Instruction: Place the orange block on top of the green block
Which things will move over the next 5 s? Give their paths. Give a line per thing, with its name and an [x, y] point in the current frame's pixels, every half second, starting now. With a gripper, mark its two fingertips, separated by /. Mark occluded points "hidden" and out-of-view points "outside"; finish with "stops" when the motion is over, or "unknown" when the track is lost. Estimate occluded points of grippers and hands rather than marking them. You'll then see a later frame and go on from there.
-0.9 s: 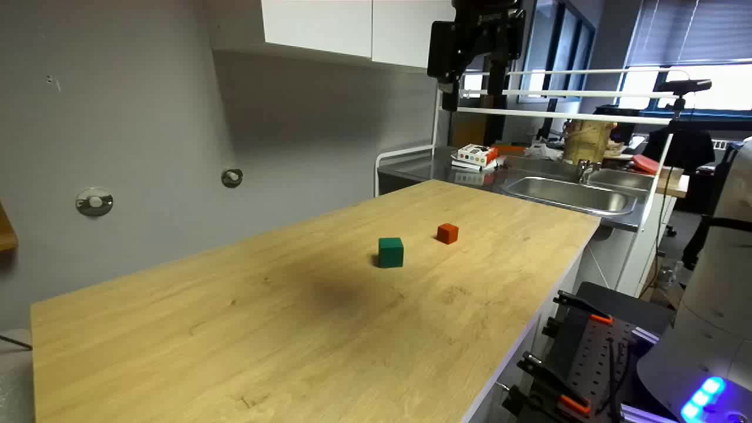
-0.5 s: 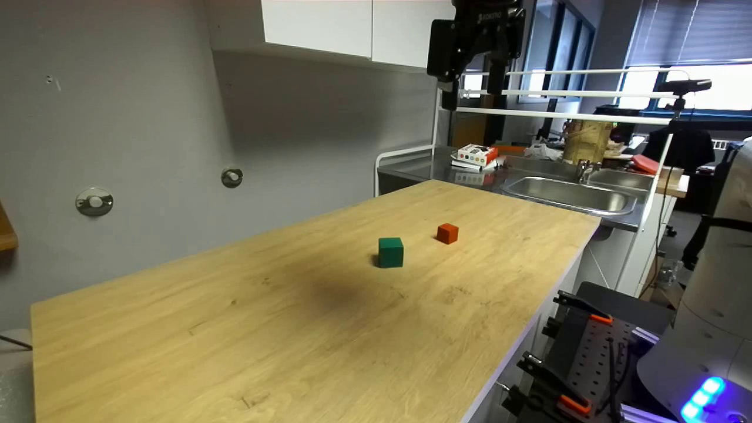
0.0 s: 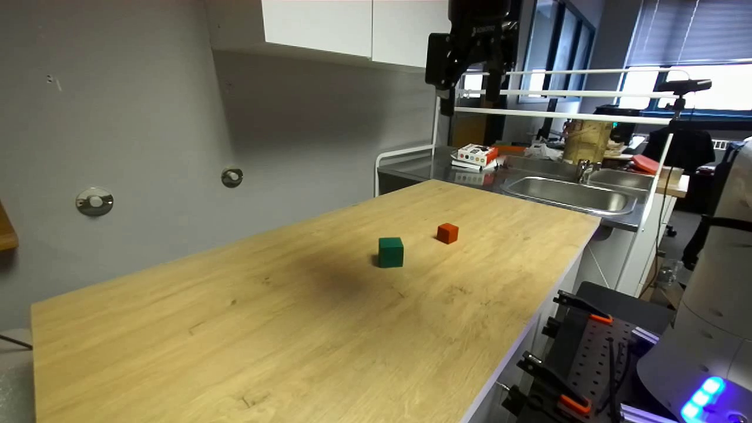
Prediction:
gripper: [489, 101]/[449, 114] [476, 147]/[439, 151] [466, 186]/[431, 185] [466, 213]/[431, 212] [466, 232]/[434, 232] [450, 237]/[437, 237] [435, 229]/[435, 229] [446, 220]/[429, 221] [461, 212]/[430, 214] [458, 217]/[427, 219] [454, 226]/[434, 228]

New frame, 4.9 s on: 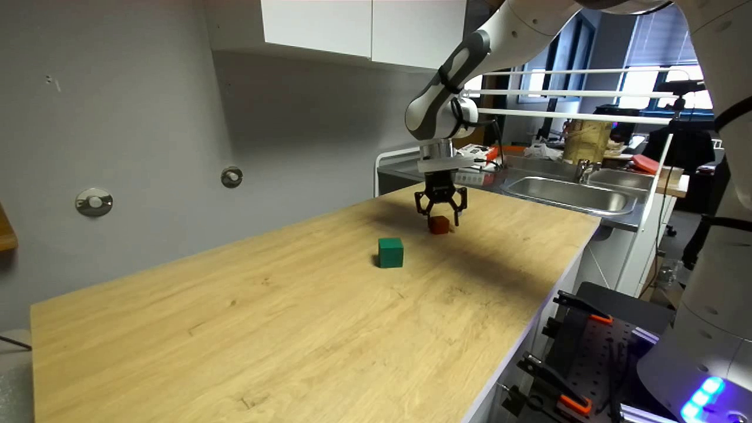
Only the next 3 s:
orange block: [438, 226] [437, 221] [427, 210] [408, 212] [395, 222] [387, 232] [384, 238]
gripper: [456, 224]/[431, 227] [449, 226]/[435, 227] [435, 212]/[421, 214] [418, 211]/[403, 215] [401, 222]/[385, 228] [396, 233]/[380, 239] [394, 238]/[377, 244]

